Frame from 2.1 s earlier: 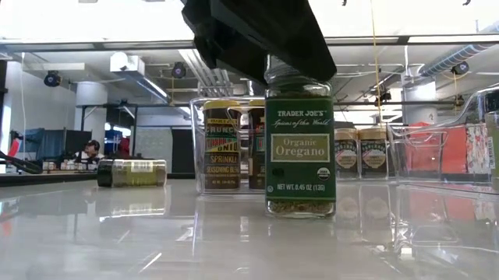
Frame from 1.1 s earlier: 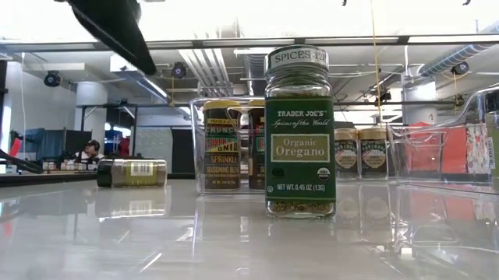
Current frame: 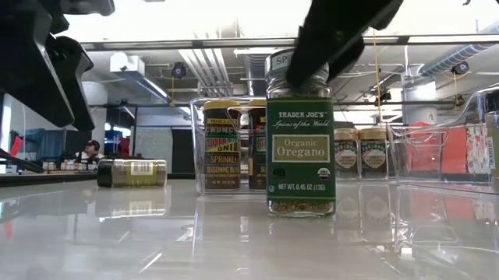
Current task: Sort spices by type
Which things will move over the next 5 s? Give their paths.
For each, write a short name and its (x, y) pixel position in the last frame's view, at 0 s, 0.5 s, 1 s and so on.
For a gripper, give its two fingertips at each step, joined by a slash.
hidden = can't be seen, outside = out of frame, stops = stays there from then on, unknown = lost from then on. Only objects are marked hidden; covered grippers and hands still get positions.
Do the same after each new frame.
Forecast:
green-labelled oregano jar: (300, 132) (292, 107) hidden hidden hidden hidden hidden hidden hidden hidden hidden
robot's left gripper: (89, 131)/(68, 125) (93, 66)/(63, 32) outside outside outside outside outside outside outside (123, 73)/(130, 70) (122, 135)/(120, 139)
robot's right gripper: (289, 94)/(288, 112) (288, 65)/(286, 84) outside outside outside outside outside outside outside outside outside

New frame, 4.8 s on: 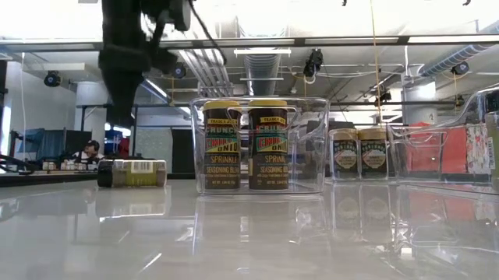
black-capped thyme jar with blue tape: (132, 173) (132, 173) (133, 173) (122, 155) (58, 78) (10, 82) (21, 89) (46, 91) (66, 93) hidden hidden
robot's left gripper: (124, 119)/(126, 121) (110, 162)/(104, 173) (113, 183)/(109, 192) (94, 174)/(95, 172) (14, 62)/(23, 45) outside outside (31, 91)/outside outside outside outside

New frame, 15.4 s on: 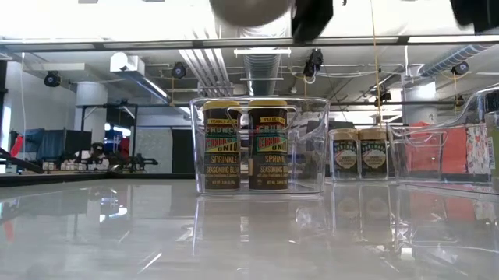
black-capped thyme jar with blue tape: (249, 2) (176, 43) (125, 83) (126, 115) (131, 129) (132, 129) (133, 130) (132, 130) (130, 130) (126, 128) (126, 126)
robot's right gripper: outside outside/(148, 4) (82, 35)/(112, 64) (90, 99)/(117, 109) (83, 115)/(122, 123) (44, 28)/(101, 67) (96, 13)/(135, 64) (93, 36)/(138, 76) (78, 8)/(128, 62) (100, 73)/(119, 100) (121, 62)/(101, 90)

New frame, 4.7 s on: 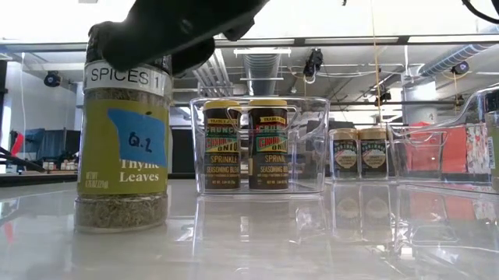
black-capped thyme jar with blue tape: (125, 128) (126, 125) (207, 78) (340, 2) hidden hidden hidden hidden hidden hidden hidden
robot's right gripper: (110, 78)/(113, 100) (120, 58)/(96, 83) outside/(119, 30) outside outside outside/(497, 61) outside outside outside outside outside

